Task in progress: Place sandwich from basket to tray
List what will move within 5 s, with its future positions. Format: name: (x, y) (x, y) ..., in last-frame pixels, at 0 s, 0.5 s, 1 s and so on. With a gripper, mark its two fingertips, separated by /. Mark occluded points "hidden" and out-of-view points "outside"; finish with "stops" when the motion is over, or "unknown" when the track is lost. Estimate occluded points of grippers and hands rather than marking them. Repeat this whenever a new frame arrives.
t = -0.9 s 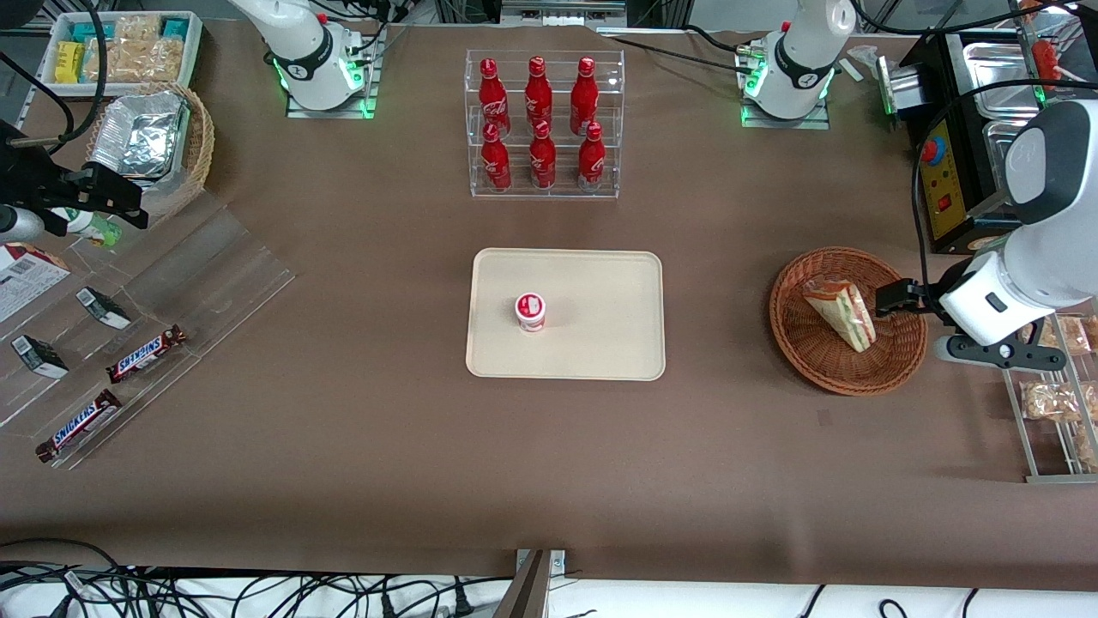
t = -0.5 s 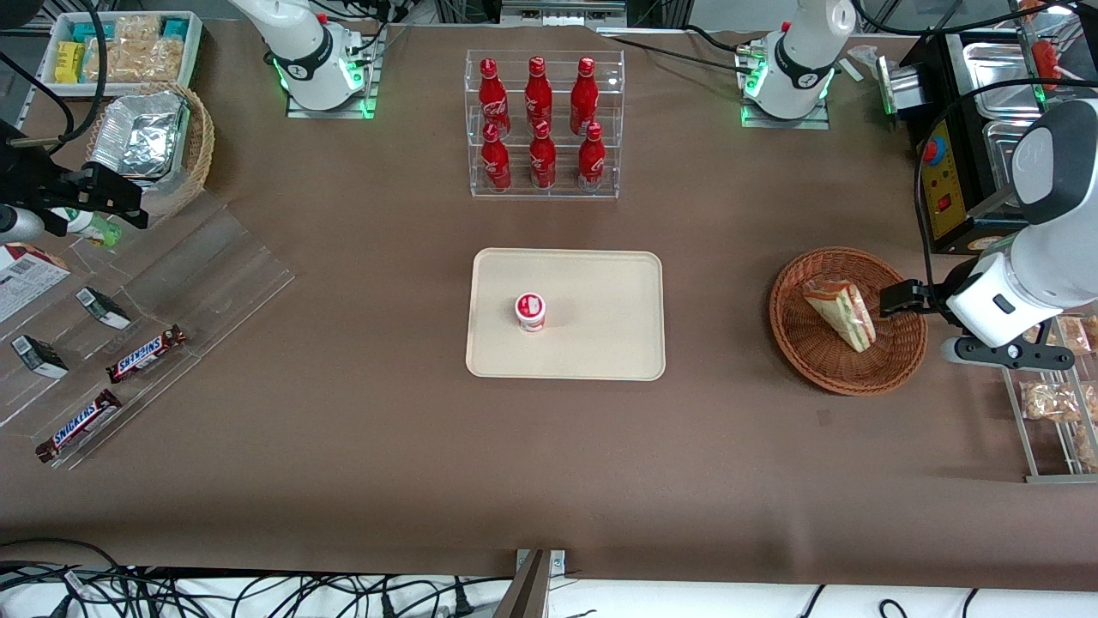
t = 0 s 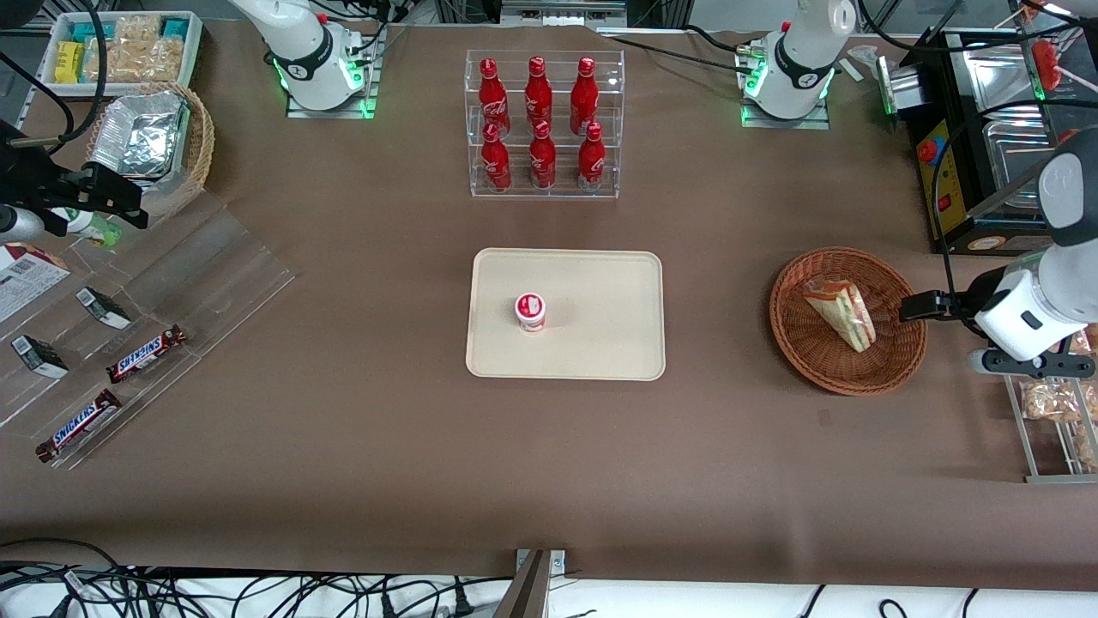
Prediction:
wrapped triangular sandwich: (842, 314) (842, 314) (842, 314) (842, 314) (842, 314) (842, 314) (850, 316) (785, 305) (719, 299) (669, 307) (619, 314)
gripper: (903, 316)/(962, 319) (869, 340)/(919, 329) (849, 336)/(889, 312) (836, 317)/(873, 289) (825, 312)/(861, 286) (828, 309)/(849, 291) (841, 303)/(857, 291) (796, 288)/(817, 281) (689, 264)/(710, 263) (625, 279)/(645, 278) (605, 293)/(624, 291)

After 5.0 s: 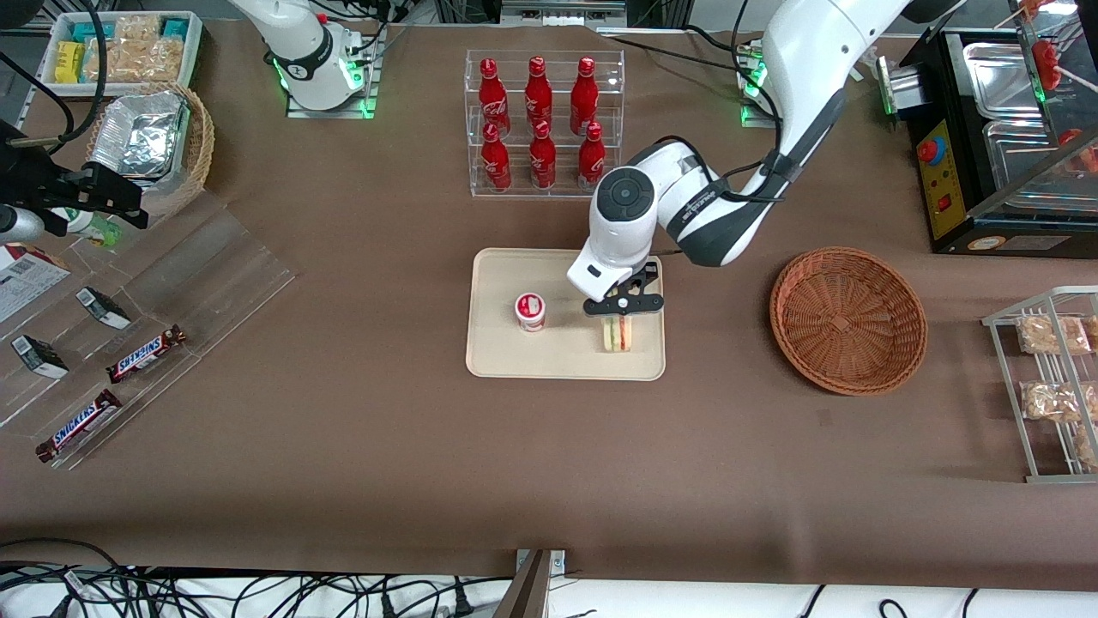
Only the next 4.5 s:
gripper: (605, 293)/(624, 291) (604, 297)/(622, 296) (603, 298)/(621, 296) (599, 299)/(626, 297) (589, 303)/(634, 298) (621, 308)/(674, 295) (804, 317)/(861, 314) (864, 326)/(923, 324) (896, 334)/(954, 340) (917, 326)/(980, 335)

